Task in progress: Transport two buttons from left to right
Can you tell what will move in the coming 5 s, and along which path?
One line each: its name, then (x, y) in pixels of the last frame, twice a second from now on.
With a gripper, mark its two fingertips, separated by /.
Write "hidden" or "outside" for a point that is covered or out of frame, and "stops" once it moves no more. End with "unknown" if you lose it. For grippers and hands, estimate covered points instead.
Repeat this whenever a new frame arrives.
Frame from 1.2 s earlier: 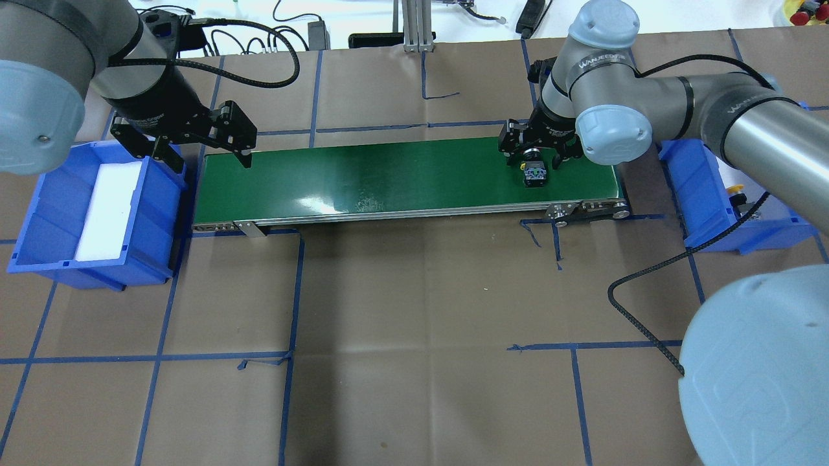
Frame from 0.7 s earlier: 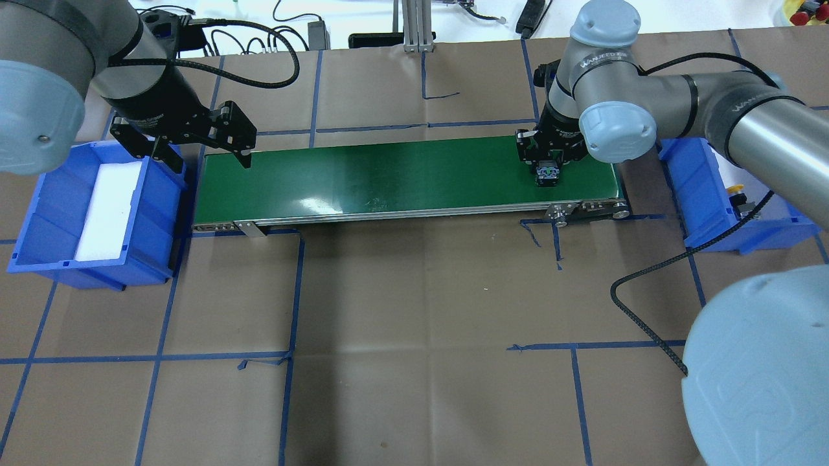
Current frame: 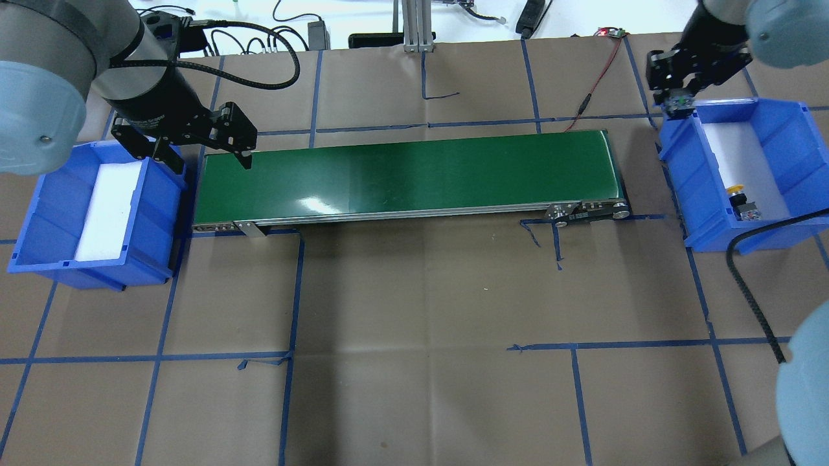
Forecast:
red-capped black button: (677, 100) (706, 110) (735, 119) (737, 134) (725, 149) (724, 148) (723, 148) (723, 148) (723, 148) (723, 148) hidden
robot's right gripper: (656, 101)/(682, 100) (752, 92)/(778, 90) (741, 112)/(764, 109) (719, 138)/(740, 137) (711, 150)/(733, 149) (707, 146)/(741, 143) (711, 135)/(756, 132) (730, 88)/(785, 81) (622, 99)/(677, 96) (553, 113)/(614, 115) (542, 160)/(607, 164)

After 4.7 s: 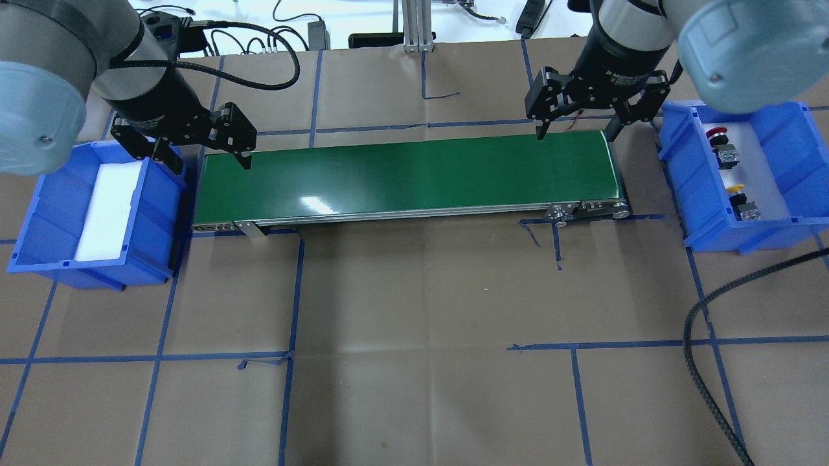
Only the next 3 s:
robot's right gripper: (543, 134)/(607, 136) (543, 164)/(608, 168) (551, 165)/(618, 167) stops

